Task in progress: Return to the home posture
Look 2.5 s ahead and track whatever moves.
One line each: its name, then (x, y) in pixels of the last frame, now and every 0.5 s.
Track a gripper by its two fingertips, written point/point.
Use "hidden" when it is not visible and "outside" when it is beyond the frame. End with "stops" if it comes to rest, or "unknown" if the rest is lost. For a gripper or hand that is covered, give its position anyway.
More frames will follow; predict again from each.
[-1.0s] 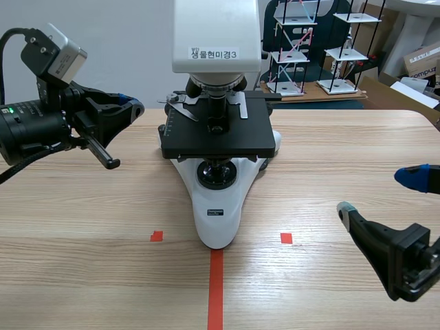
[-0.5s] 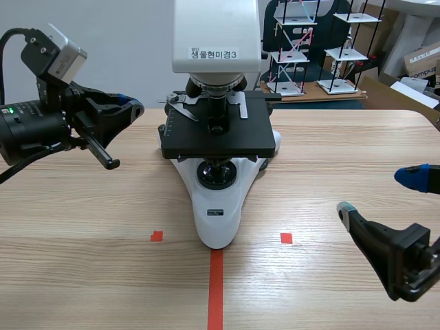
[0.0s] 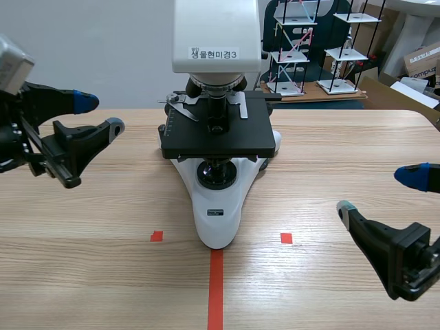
left gripper: (97, 102)/(121, 124) (60, 140)/(107, 186) (26, 147)/(85, 192) stops

